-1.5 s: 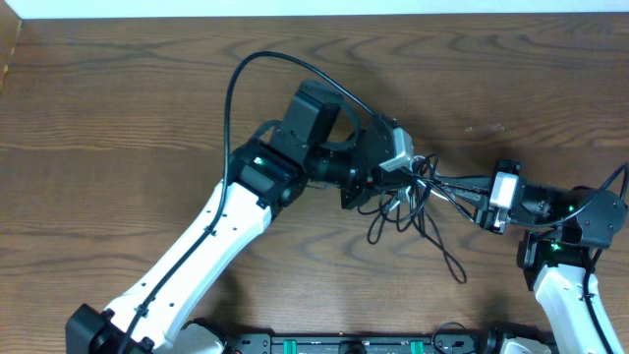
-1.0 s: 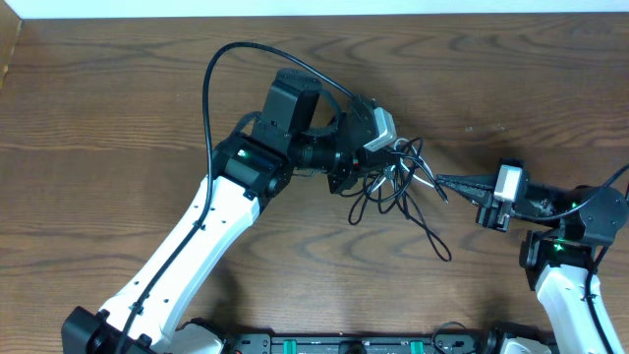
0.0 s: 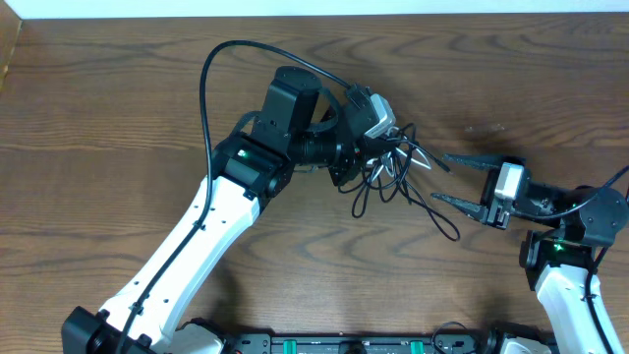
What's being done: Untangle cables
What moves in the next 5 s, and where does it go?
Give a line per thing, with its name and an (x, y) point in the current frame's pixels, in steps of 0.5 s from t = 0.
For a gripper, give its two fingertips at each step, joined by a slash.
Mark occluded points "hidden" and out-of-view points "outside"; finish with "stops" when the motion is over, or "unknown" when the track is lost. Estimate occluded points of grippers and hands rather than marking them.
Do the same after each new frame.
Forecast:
black cable: (398, 177) (400, 181) (402, 185) (415, 179) (412, 177) (422, 176) (418, 178) (410, 174) (401, 171) (401, 167) (400, 162)
white cable: (396, 158) (398, 161) (400, 163) (418, 155) (417, 152) (430, 146) (423, 141) (421, 133) (421, 138) (426, 139) (419, 138)
robot's left gripper: (392, 143)/(392, 145) (396, 153)/(397, 155) (397, 154)/(398, 156) (402, 147)/(402, 149) (402, 143)/(403, 145) (416, 153)/(417, 155) (406, 166)/(407, 169) (400, 167)/(401, 169) (393, 161)/(394, 163) (396, 149)/(397, 151) (401, 144)/(402, 146)
robot's right gripper: (433, 191)/(442, 160) (436, 179)/(443, 159) (439, 168)/(439, 168) (426, 165)/(426, 165) (427, 159)/(427, 159) (430, 153)/(430, 153) (427, 154)/(427, 154) (423, 154)/(423, 154) (420, 163)/(420, 163) (418, 164)/(418, 164) (410, 169)/(410, 169)

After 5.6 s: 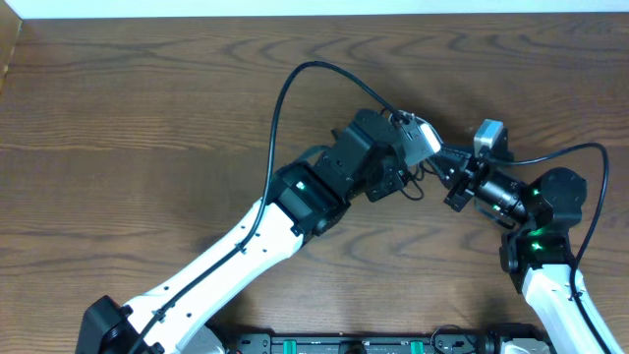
black cable: (393, 160) (395, 161) (389, 164) (381, 166) (372, 153) (359, 136) (396, 195) (409, 215) (399, 223) (391, 230) (392, 231)
white cable: (409, 136) (405, 138) (393, 143) (376, 150) (358, 139) (338, 126) (386, 176) (406, 191) (398, 200) (391, 207) (393, 207)
robot's left gripper: (405, 148)/(406, 149) (412, 153)/(413, 155) (407, 155)/(408, 157) (396, 160)/(397, 162) (391, 145)/(392, 147) (371, 140)/(372, 142) (396, 186)/(396, 188) (390, 180)/(390, 183) (382, 192)/(382, 195) (376, 203)/(375, 205) (376, 201)/(376, 204)
robot's right gripper: (419, 146)/(419, 146) (419, 147)/(419, 147) (403, 150)/(403, 150) (392, 156)/(424, 119) (410, 173)/(432, 130) (422, 180)/(442, 133) (426, 163)/(455, 120) (424, 187)/(439, 140) (427, 191)/(440, 144) (428, 201)/(439, 143) (410, 228)/(408, 170)

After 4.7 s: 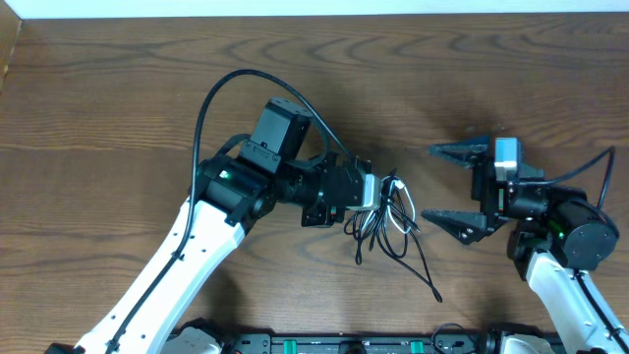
black cable: (389, 230) (394, 232) (397, 234) (396, 234) (394, 233) (389, 234) (390, 223) (391, 214) (388, 219) (385, 226) (398, 220)
white cable: (390, 206) (395, 207) (397, 207) (398, 206) (397, 206) (398, 209) (395, 201) (392, 190) (391, 196) (389, 205) (403, 195)
robot's left gripper: (375, 201)/(375, 204) (378, 203)/(378, 206) (384, 207)/(383, 209) (384, 206)/(384, 208) (385, 205)/(385, 208) (382, 206)/(382, 209) (381, 195)/(381, 197) (377, 181)/(377, 184) (377, 191)/(376, 193) (375, 203)/(375, 206) (394, 193)/(393, 196)
robot's right gripper: (422, 212)/(427, 154) (407, 230)/(402, 177) (403, 233)/(397, 187) (397, 232)/(391, 197) (391, 223)/(389, 215) (396, 249)/(385, 192) (406, 228)/(402, 183) (406, 221)/(403, 188) (407, 231)/(402, 178) (412, 215)/(413, 162) (406, 220)/(405, 166)

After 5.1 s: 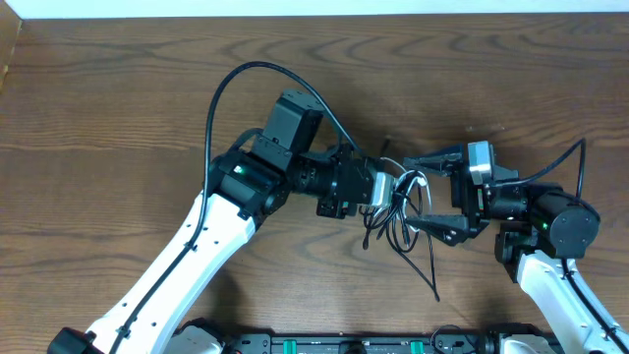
black cable: (401, 216) (411, 229) (409, 224) (405, 216) (404, 212) (411, 217) (429, 206) (435, 206) (440, 204) stops
white cable: (406, 192) (410, 213) (411, 205) (410, 197) (409, 194) (414, 199) (420, 185) (421, 185) (429, 179) stops
robot's left gripper: (394, 192)/(393, 194) (406, 200)/(406, 202) (401, 195)/(401, 197) (392, 190)/(392, 192) (401, 187)/(401, 189) (410, 191)/(409, 193) (419, 200)/(419, 202) (418, 193)/(416, 208) (408, 173)/(402, 231) (402, 136)/(410, 194) (407, 133)/(420, 191)
robot's right gripper: (406, 218)/(405, 167) (401, 205)/(400, 188) (407, 195)/(407, 195) (415, 188)/(415, 188) (416, 200)/(417, 173) (416, 194)/(416, 181) (416, 182)/(416, 180) (418, 174)/(418, 174) (426, 159)/(426, 159) (425, 160)/(425, 160) (431, 159)/(431, 159)

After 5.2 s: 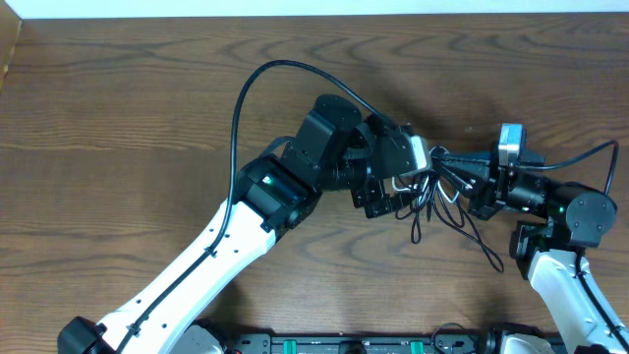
black cable: (445, 204) (440, 205) (436, 206) (436, 206) (439, 208) (437, 208) (428, 207) stops
white cable: (429, 179) (432, 180) (434, 180) (433, 180) (430, 183) (419, 194) (409, 203) (411, 203) (418, 201) (422, 198) (425, 194)
robot's left gripper: (411, 138)/(422, 191) (419, 162)/(419, 164) (421, 159)/(421, 161) (413, 156)/(413, 158) (407, 143)/(414, 166) (415, 152)/(420, 175) (423, 162)/(426, 183) (431, 177)/(432, 192) (432, 182)/(432, 189) (432, 184)/(432, 187) (422, 183)/(422, 185)

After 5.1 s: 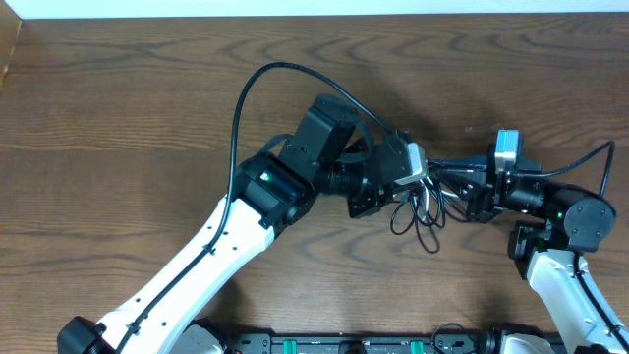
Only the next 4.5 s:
black cable: (429, 206) (435, 199) (435, 199) (437, 199) (440, 199) (431, 198) (426, 197) (426, 199) (428, 201) (432, 203)
white cable: (426, 194) (427, 180) (431, 179) (435, 179) (440, 178) (441, 181) (441, 182) (434, 180) stops
robot's left gripper: (415, 182)/(415, 184) (400, 170)/(401, 172) (418, 170)/(420, 189) (425, 178)/(426, 192) (427, 175)/(428, 189) (414, 143)/(426, 196) (395, 122)/(411, 174) (403, 119)/(416, 174) (424, 146)/(431, 196) (427, 169)/(427, 171)

